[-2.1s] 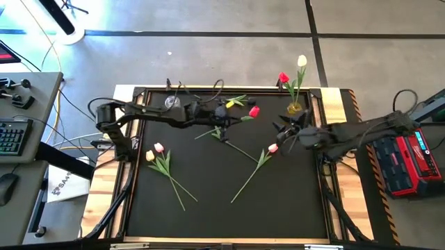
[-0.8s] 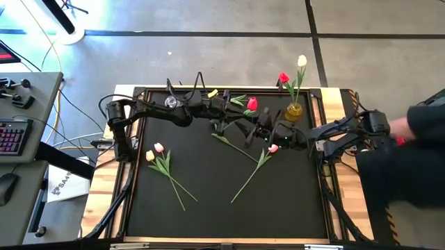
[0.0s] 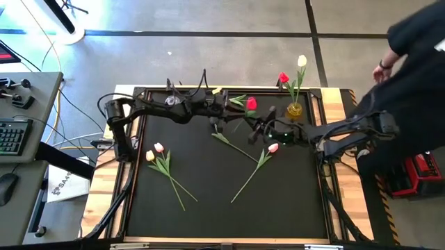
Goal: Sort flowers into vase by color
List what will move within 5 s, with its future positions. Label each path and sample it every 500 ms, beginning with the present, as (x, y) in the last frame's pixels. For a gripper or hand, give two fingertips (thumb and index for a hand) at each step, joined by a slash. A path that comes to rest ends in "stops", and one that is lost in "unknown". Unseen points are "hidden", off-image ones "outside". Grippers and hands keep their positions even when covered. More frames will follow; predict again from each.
red tulip: (244, 115) (272, 105) (300, 91) (309, 85) (307, 88) (303, 94) (295, 100) (292, 107) (293, 110) stops
left gripper: (245, 117)/(245, 109) (241, 117)/(241, 110) (239, 115)/(238, 108) (238, 115)/(238, 108) (239, 117)/(239, 110) (238, 118)/(238, 112) (237, 119)/(237, 113) (235, 117)/(234, 112) (225, 121)/(225, 115) (211, 130)/(212, 123) (197, 143)/(199, 136)
right gripper: (244, 119)/(245, 117) (270, 109)/(273, 107) (298, 99)/(299, 97) (305, 95)/(306, 92) (300, 98)/(301, 95) (296, 100)/(298, 97) (294, 100)/(296, 97) (289, 101)/(295, 95) (286, 105)/(294, 97) (285, 110)/(292, 102) (283, 115)/(291, 106)
hand on the left: (380, 81)/(376, 83) outside outside (391, 91)/(385, 89) (388, 103)/(381, 101) (390, 110)/(382, 108) (407, 97)/(400, 95) outside outside outside outside
hand on the right: outside outside outside (430, 172)/(435, 177) outside outside outside outside outside outside (423, 161)/(427, 165)

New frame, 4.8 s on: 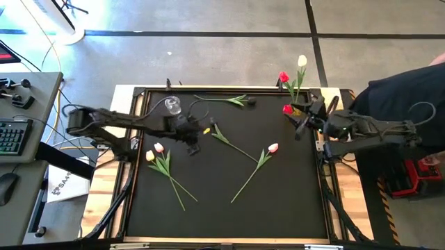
pale peach tulip: (170, 176) (170, 176) (170, 176) (170, 177) (170, 178) (177, 178) (190, 176) (189, 175) (190, 174) (192, 172) (193, 171)
light pink tulip: (170, 174) (170, 174) (170, 174) (170, 174) (170, 174) (177, 174) (191, 174) (191, 174) (192, 173) (195, 172) (195, 171)
left gripper: (203, 135)/(204, 128) (188, 155)/(192, 148) (173, 175)/(179, 167) (165, 187)/(172, 178) (166, 184)/(173, 177) (172, 181)/(178, 174) (181, 176)/(185, 169) (180, 173)/(183, 165) (181, 171)/(180, 162) (182, 168)/(179, 160) (183, 165)/(178, 158)
right gripper: (284, 114)/(291, 104) (282, 117)/(291, 108) (279, 119)/(290, 112) (279, 121)/(290, 115) stops

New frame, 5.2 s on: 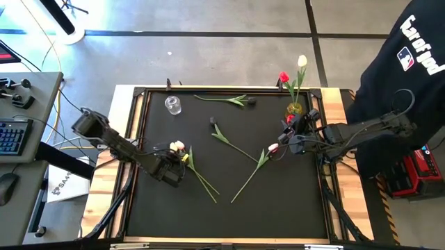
red tulip: (293, 118) (294, 118) (293, 119) (281, 124) (256, 135) (255, 139) (247, 142) (237, 144) (231, 146) stops
red tulip: (290, 92) (290, 92) (290, 92) (280, 99) (251, 128) stops
cream white tulip: (299, 83) (299, 83) (299, 83) (292, 88) (245, 119) stops
amber glass vase: (293, 112) (293, 112) (293, 112) (292, 113) (278, 116) stops
pale peach tulip: (193, 171) (183, 174) (176, 174) (191, 154) (208, 154) (206, 163) (201, 162) (195, 159) (184, 155) (168, 160) (168, 160)
light pink tulip: (195, 171) (185, 174) (177, 176) (175, 176) (174, 176) (174, 176) (174, 176) (174, 176) (173, 174) stops
left gripper: (183, 165)/(178, 157) (182, 163)/(178, 158) (182, 160)/(179, 158) (194, 146)/(191, 143) (218, 144)/(216, 142) (216, 157)/(216, 154) (210, 156)/(208, 153) (201, 152)/(199, 149) (192, 149)/(187, 144) (188, 143)/(184, 134) (191, 124)/(189, 114)
right gripper: (284, 122)/(293, 117) (286, 122)/(293, 117) (289, 122)/(292, 119) (277, 123)/(280, 121) (251, 138)/(253, 135) (249, 142)/(252, 139) (255, 138)/(258, 134) (263, 132)/(266, 125) (268, 124)/(271, 115) (271, 121)/(271, 108) (270, 120)/(270, 108)

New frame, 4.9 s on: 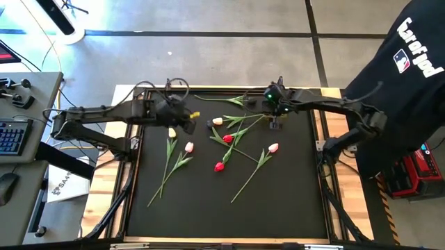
red tulip: (231, 146) (231, 146) (231, 146) (220, 127) (218, 118) (218, 117) (222, 119) (230, 120) (235, 122) stops
red tulip: (250, 128) (250, 128) (250, 128) (247, 108) (252, 103) (250, 101) (257, 96) (274, 98) (279, 97) (266, 94) (288, 97)
cream white tulip: (244, 118) (244, 118) (244, 118) (243, 105) (249, 101) (248, 101) (256, 95) (276, 93) (282, 89) (271, 82) (297, 81)
amber glass vase: (276, 114) (277, 114) (278, 114) (280, 110) (283, 116) (281, 118) (282, 110) (282, 102) (282, 99) (282, 100) (288, 109)
left gripper: (191, 124)/(189, 115) (191, 123)/(189, 114) (191, 122)/(189, 112) (191, 122)/(189, 112) (191, 122)/(189, 112) (191, 119)/(189, 109) (192, 117)/(191, 107) (198, 122)/(198, 113) (202, 125)/(202, 117) stops
right gripper: (270, 120)/(270, 108) (270, 119)/(270, 110) (270, 118)/(270, 111) (272, 111)/(273, 104) (275, 115)/(277, 108) (274, 117)/(276, 109) (277, 108)/(280, 101) (280, 102)/(282, 95) (281, 98)/(283, 91) (277, 97)/(281, 90) (287, 106)/(291, 99)
hand on the left: outside outside outside outside outside outside (376, 76)/(371, 77) (377, 91)/(370, 92) (378, 99)/(370, 101) stops

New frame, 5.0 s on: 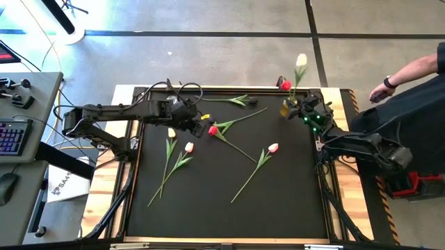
red tulip: (288, 97) (283, 87) (278, 85) (280, 93) (279, 96) (276, 91) (273, 87) (272, 90) (275, 91) (279, 97) (280, 99)
cream white tulip: (297, 81) (286, 80) (279, 81) (278, 88) (275, 93) (274, 88) (274, 84) (272, 85) (275, 87) (278, 92) (279, 93)
amber glass vase: (288, 109) (290, 106) (288, 105) (284, 107) (282, 108) (280, 109) (279, 109) (279, 109) (280, 110) (284, 113) (285, 114)
right gripper: (287, 106)/(291, 99) (287, 104)/(292, 97) (284, 102)/(290, 96) (281, 105)/(286, 99) (279, 107)/(283, 100) (278, 107)/(282, 100) (277, 106)/(281, 99) (277, 107)/(281, 100) (278, 108)/(283, 101) (282, 113)/(286, 105) (286, 114)/(289, 105)
hand on the left: (378, 98)/(370, 101) (380, 88)/(374, 89) (363, 54)/(356, 56) (336, 27)/(330, 31) (323, 13)/(318, 19) outside outside outside outside outside outside
hand on the right: outside outside outside (414, 42)/(414, 49) (411, 31)/(412, 36) outside outside outside outside outside outside

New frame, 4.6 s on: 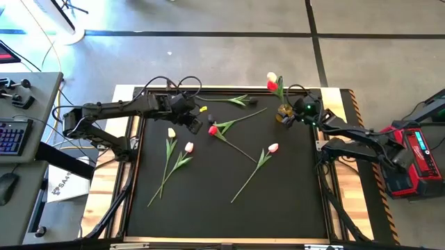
left gripper: (200, 122)/(200, 114) (202, 121)/(201, 113) (203, 120)/(203, 112) (204, 119)/(204, 110) (204, 117)/(204, 109) (200, 117)/(199, 108) (194, 117)/(193, 108) (191, 120)/(189, 111) stops
right gripper: (282, 114)/(287, 106) (287, 114)/(290, 105) (292, 114)/(292, 104) (297, 115)/(295, 103) (289, 123)/(290, 114) (268, 128)/(269, 118) (244, 132)/(244, 121) (229, 131)/(229, 120) (228, 128)/(228, 121) (227, 125)/(227, 122) (226, 123)/(226, 120)

